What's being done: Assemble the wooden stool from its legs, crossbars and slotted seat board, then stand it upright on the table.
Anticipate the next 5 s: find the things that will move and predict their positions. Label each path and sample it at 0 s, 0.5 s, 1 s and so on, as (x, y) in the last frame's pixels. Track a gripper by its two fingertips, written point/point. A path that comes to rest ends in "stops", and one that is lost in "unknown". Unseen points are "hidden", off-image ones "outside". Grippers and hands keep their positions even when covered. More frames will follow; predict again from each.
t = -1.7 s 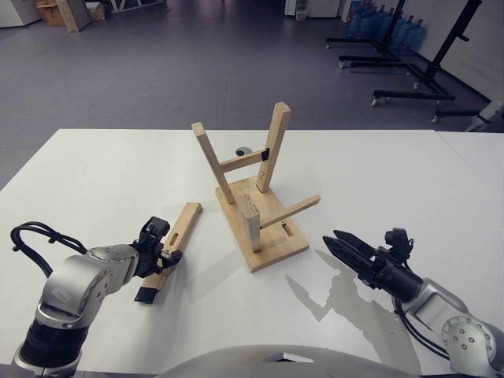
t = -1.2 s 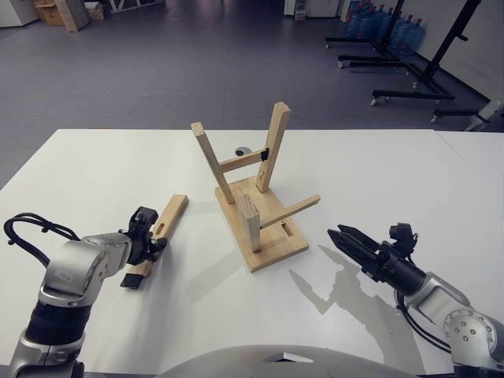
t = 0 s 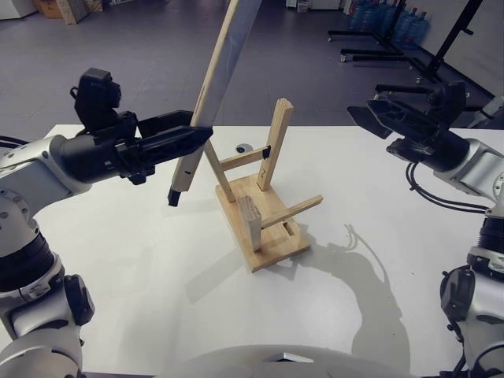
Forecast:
wooden stool leg with black tip: (212, 89) (248, 96) (275, 104) (280, 113) (279, 118) (281, 118) (282, 116) (284, 117) (280, 124) (285, 115) (335, 72)
left gripper: (213, 132)/(194, 113) (240, 144)/(222, 122) (259, 155)/(242, 131) (264, 161)/(247, 137) (265, 164)/(247, 140) (266, 164)/(249, 141) (268, 163)/(250, 140) (270, 164)/(253, 140) (270, 163)/(254, 133) (245, 122)/(224, 92) (160, 61)/(153, 46)
right gripper: (368, 102)/(347, 108) (347, 113)/(310, 109) (322, 108)/(281, 102) (296, 87)/(265, 90) (279, 83)/(255, 88) (267, 88)/(249, 91) (256, 96)/(243, 97) (255, 95)/(246, 96) (257, 96)/(248, 97) (266, 80)/(256, 83) (329, 23)/(320, 31)

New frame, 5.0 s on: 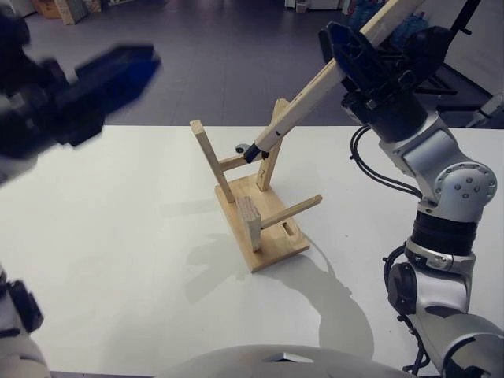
wooden stool leg with black tip: (335, 72) (336, 74) (337, 76) (333, 77) (331, 76) (333, 112) (336, 172) (326, 172) (316, 172) (307, 176) (299, 180)
partly assembled wooden stool: (255, 197) (255, 197) (255, 197) (254, 193) (245, 181) (240, 175) stops
left gripper: (160, 61)/(153, 46) (205, 147)/(190, 122) (251, 234)/(228, 198) (258, 263)/(234, 226) (218, 237)/(192, 211) (188, 199)/(157, 185) (173, 161)/(139, 158) (175, 165)/(140, 161) (176, 170)/(142, 165) (178, 173)/(145, 167) (181, 174)/(148, 168)
right gripper: (329, 23)/(320, 31) (326, 33)/(318, 41) (323, 43)/(316, 51) (317, 46)/(311, 53) (317, 41)/(310, 49) (317, 83)/(315, 86) (315, 159)/(321, 152) (305, 160)/(312, 152) (296, 161)/(303, 152) (287, 166)/(294, 155) (280, 172)/(286, 160)

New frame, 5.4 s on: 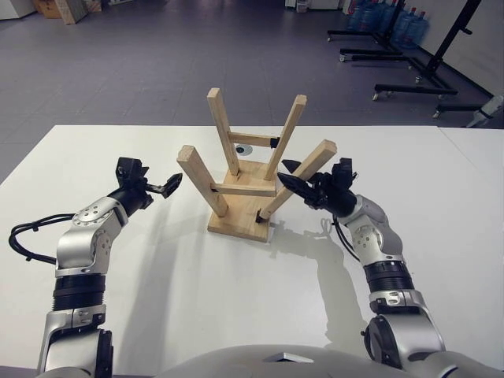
wooden stool leg with black tip: (297, 180) (298, 177) (295, 180) (294, 179) (293, 178) (290, 181) (292, 186) (292, 192) (290, 198) (285, 199) (279, 197)
left gripper: (182, 174)/(149, 167) (184, 174)/(150, 167) (186, 175)/(153, 168) (187, 176)/(155, 168) (189, 177)/(156, 169) (189, 178)/(157, 170) (188, 179)/(157, 171) (187, 180)/(157, 172) (186, 180)/(156, 172) (186, 144)/(151, 137) (186, 86)/(143, 79)
right gripper: (277, 173)/(282, 161) (277, 170)/(281, 158) (275, 174)/(279, 161) (274, 173)/(278, 160) (273, 172)/(277, 159) (269, 180)/(273, 164) (271, 184)/(275, 168) (269, 191)/(274, 174) (265, 199)/(271, 180) (260, 200)/(267, 181) (253, 197)/(261, 179)

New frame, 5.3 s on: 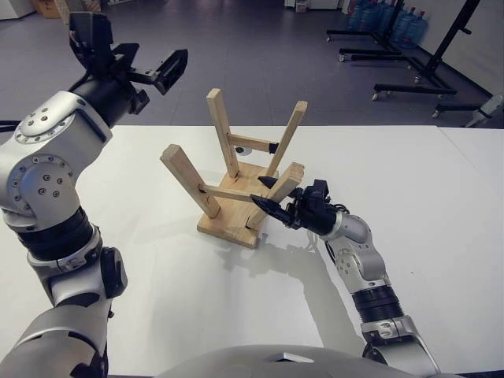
wooden stool leg with black tip: (275, 195) (272, 193) (270, 190) (268, 192) (266, 192) (266, 191) (264, 192) (260, 196) (256, 195) (253, 195) (251, 194)
partly assembled wooden stool: (235, 178) (233, 176) (232, 174) (232, 174) (231, 173) (231, 173) (228, 173) (225, 176) (222, 176) (218, 176) (217, 176)
left gripper: (187, 50)/(139, 44) (203, 90)/(174, 86) (219, 130)/(209, 128) (223, 137)/(217, 136) (246, 157)/(241, 156) (243, 165)/(238, 165) (243, 161)/(239, 159) (243, 170)/(238, 169) (235, 161)/(230, 159) (228, 151)/(223, 150) (225, 149)/(221, 147)
right gripper: (250, 195)/(257, 177) (247, 192)/(255, 175) (245, 189)/(253, 172) (243, 193)/(252, 174) (241, 192)/(249, 174) (241, 192)/(249, 174) (239, 195)/(247, 175) (235, 200)/(243, 180) (232, 200)/(239, 179) (229, 199)/(235, 179) (226, 199)/(232, 179)

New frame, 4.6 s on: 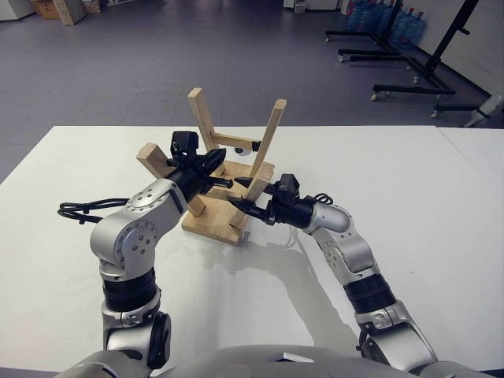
left gripper: (226, 150)/(221, 148) (225, 149)/(220, 147) (225, 151)/(220, 150) (224, 162)/(220, 160) (218, 155)/(213, 153) (218, 164)/(213, 163) (217, 173)/(213, 172) (208, 164)/(204, 163) (206, 167)/(203, 165) (215, 175)/(210, 173) (214, 168)/(210, 168)

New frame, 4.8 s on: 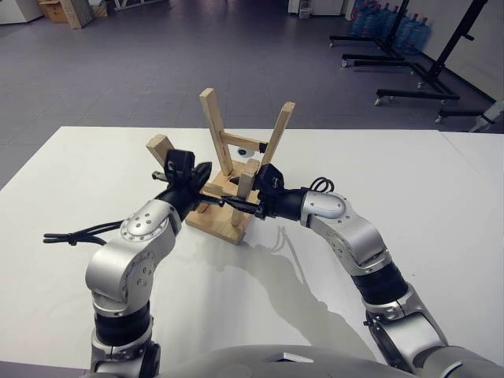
wooden stool leg with black tip: (246, 191) (246, 192) (247, 193) (249, 195) (248, 197) (247, 198) (247, 198) (247, 198) (247, 198) (238, 197) (182, 188)
partly assembled wooden stool: (223, 176) (224, 176) (224, 177) (226, 178) (225, 178) (225, 177) (225, 177) (225, 177) (225, 177) (223, 176) (212, 169)
left gripper: (212, 163)/(207, 162) (217, 176)/(213, 176) (217, 175)/(213, 173) (208, 154)/(204, 152) (202, 143)/(198, 141) (212, 206)/(209, 204) (223, 248)/(215, 238) (228, 246)/(210, 224) (236, 247)/(211, 216) (236, 244)/(211, 214) (194, 228)/(167, 203)
right gripper: (221, 197)/(229, 180) (221, 198)/(230, 181) (222, 198)/(231, 182) (229, 211)/(241, 195) (239, 223)/(254, 200) (276, 204)/(297, 180) (296, 186)/(322, 164) (293, 182)/(320, 159) (291, 180)/(317, 157) stops

